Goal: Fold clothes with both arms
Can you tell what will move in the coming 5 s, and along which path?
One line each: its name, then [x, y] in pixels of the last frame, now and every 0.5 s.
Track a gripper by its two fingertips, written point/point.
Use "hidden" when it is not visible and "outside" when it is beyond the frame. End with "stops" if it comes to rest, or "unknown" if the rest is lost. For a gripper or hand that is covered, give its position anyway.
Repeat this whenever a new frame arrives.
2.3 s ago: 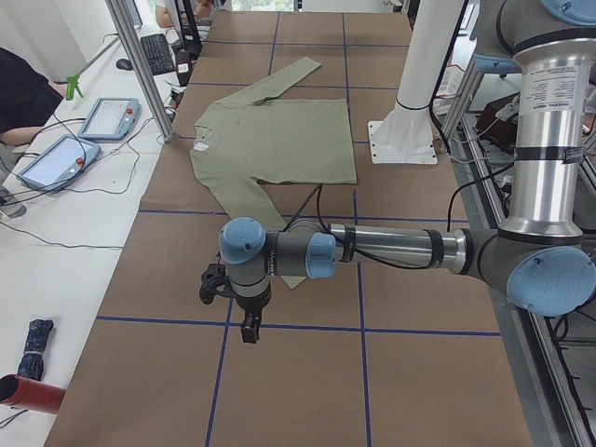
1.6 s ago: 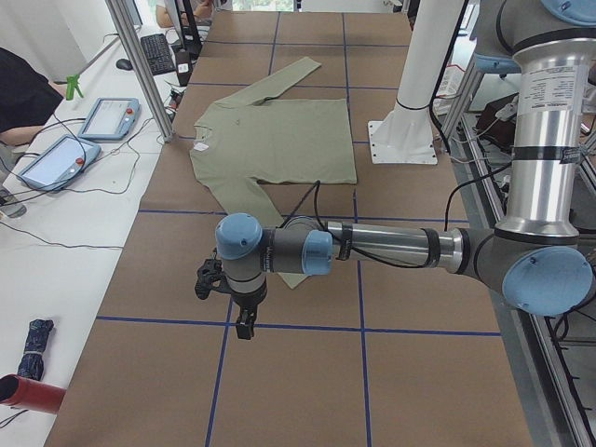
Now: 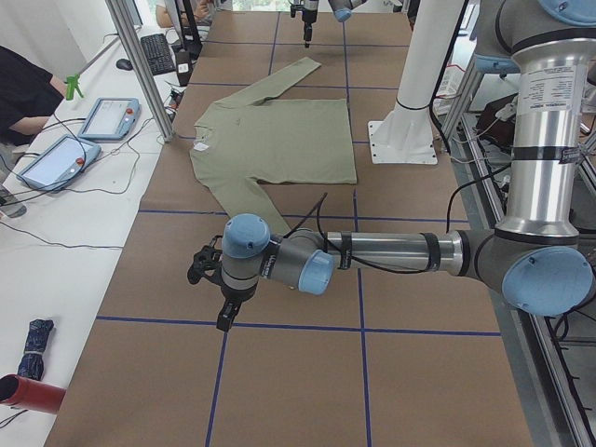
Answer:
robot's right gripper: [307, 49]/[306, 42] [311, 64]/[310, 56] [313, 66]/[313, 58] [314, 66]/[314, 57] [314, 66]/[314, 59] [315, 66]/[315, 63] [315, 64]/[315, 63] [309, 59]/[309, 59] [286, 65]/[286, 65] [257, 80]/[257, 79] [243, 103]/[243, 103]

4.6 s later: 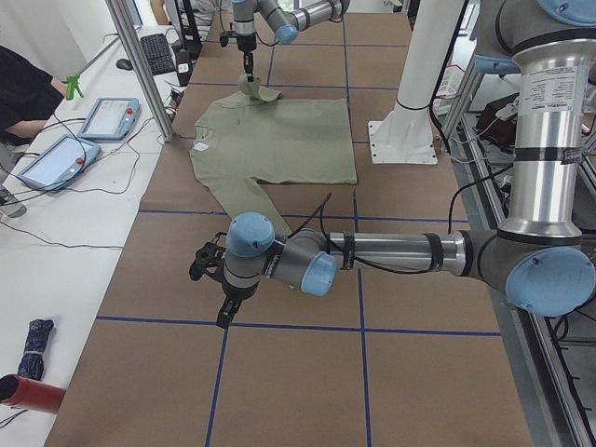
robot's left gripper: [226, 322]/[243, 291] [227, 323]/[243, 292] [227, 323]/[243, 292] [228, 324]/[243, 293] [228, 325]/[244, 294] [228, 325]/[244, 294] [229, 324]/[243, 293] [244, 307]/[252, 277] [274, 285]/[276, 257] [295, 271]/[291, 246] [302, 280]/[297, 256]
robot's right gripper: [254, 82]/[254, 82] [243, 106]/[243, 106] [252, 131]/[252, 131] [264, 146]/[264, 145] [266, 151]/[266, 150] [274, 159]/[272, 155] [277, 161]/[273, 149] [272, 137]/[272, 124] [273, 95]/[275, 82] [280, 61]/[279, 50] [285, 47]/[282, 36]

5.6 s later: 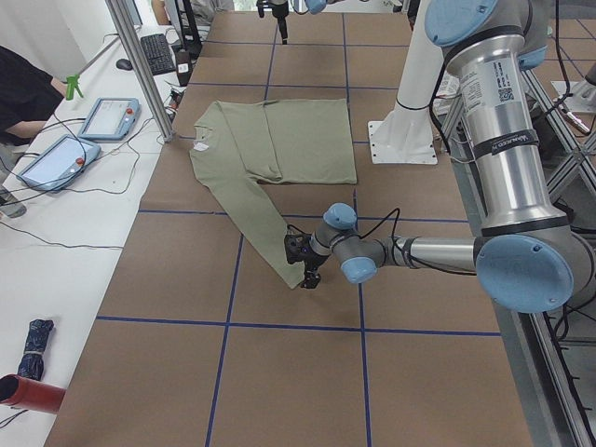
olive long-sleeve shirt: [268, 160] [268, 160] [268, 160] [268, 160] [268, 160] [268, 160] [267, 157] [267, 154] [268, 149] [270, 144] [272, 140]
robot's left gripper: [303, 286]/[298, 262] [304, 287]/[299, 263] [304, 286]/[300, 263] [303, 285]/[300, 266] [302, 281]/[300, 270] [303, 275]/[302, 273] [305, 255]/[305, 254] [278, 208]/[278, 207] [235, 152]/[235, 151] [235, 86]/[235, 85] [271, 80]/[271, 79]
robot's right gripper: [286, 46]/[284, 35] [286, 46]/[284, 35] [286, 45]/[283, 35] [286, 44]/[283, 34] [285, 44]/[283, 33] [285, 43]/[283, 32] [285, 41]/[283, 30] [290, 34]/[287, 24] [293, 32]/[291, 22] stops

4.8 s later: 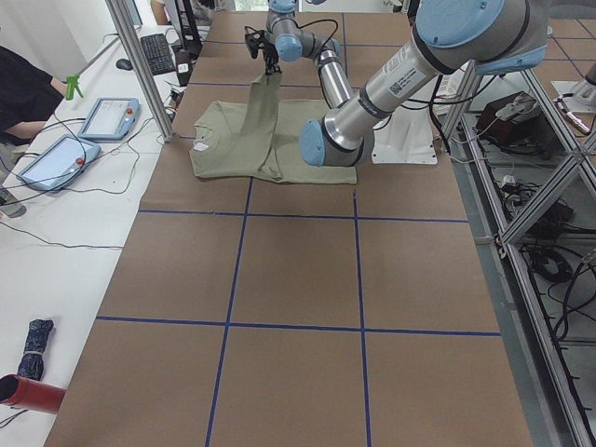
robot's left gripper: [268, 76]/[267, 75] [274, 88]/[273, 87] [299, 85]/[297, 80] [302, 101]/[296, 84] [308, 119]/[304, 101] [317, 151]/[315, 133] [324, 168]/[323, 149] stops
robot's right gripper: [295, 33]/[293, 23] [294, 33]/[293, 24] [293, 35]/[291, 26] [292, 37]/[290, 29] [291, 46]/[290, 38] [302, 62]/[302, 54] [324, 87]/[326, 77] [340, 102]/[340, 92] [342, 107]/[342, 97] [343, 107]/[343, 101] [343, 104]/[343, 104]

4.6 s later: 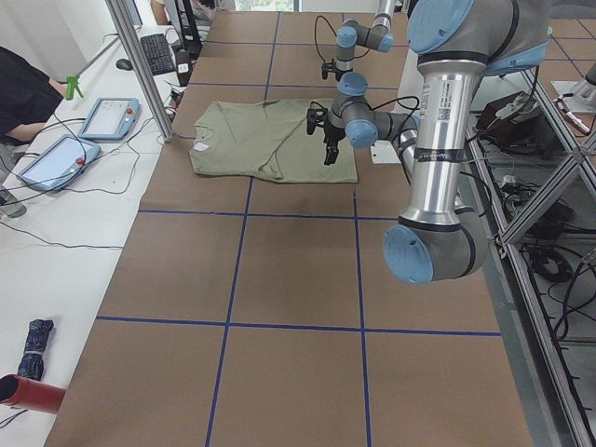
robot's left gripper: [326, 164]/[326, 144] [326, 166]/[326, 146] [342, 175]/[339, 156] [354, 182]/[350, 165] [352, 184]/[348, 169] [352, 183]/[349, 174] [351, 177]/[351, 176] [357, 167]/[356, 167] [375, 156]/[375, 155] [370, 148]/[370, 147] [327, 140]/[327, 139]
robot's right gripper: [343, 106]/[343, 102] [342, 104]/[342, 103] [343, 101]/[343, 100] [342, 99]/[342, 99] [341, 99]/[341, 98] [341, 98]/[341, 98] [341, 97]/[341, 97] [344, 89]/[344, 88] [361, 78]/[361, 78] [350, 73]/[350, 73] [314, 69]/[314, 69]

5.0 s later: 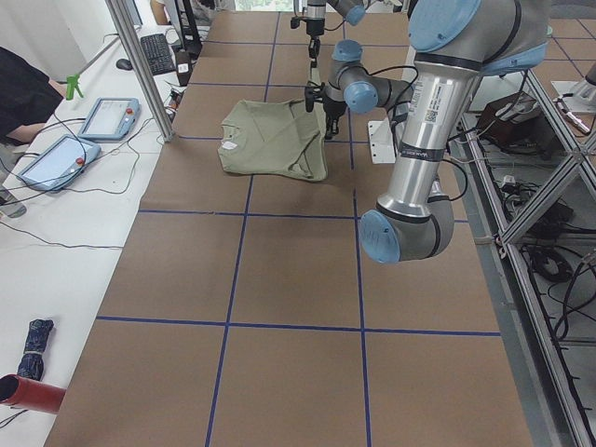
olive long-sleeve shirt: [277, 136] [271, 137] [266, 138] stops
robot's left gripper: [328, 140]/[328, 139] [287, 141]/[287, 140] [260, 160]/[260, 159] [241, 168]/[241, 167] [235, 172]/[235, 171] [234, 171]/[234, 170] [234, 171]/[234, 170] [235, 175]/[234, 165] [236, 169]/[236, 151] [241, 161]/[240, 143] [242, 161]/[241, 143]
robot's right gripper: [315, 69]/[315, 69] [270, 72]/[270, 72] [252, 85]/[252, 84] [252, 91]/[252, 91] [252, 93]/[252, 92] [251, 92]/[251, 92] [250, 93]/[251, 92] [249, 95]/[253, 91] [262, 98]/[268, 91] [292, 100]/[297, 92] [299, 106]/[303, 98]

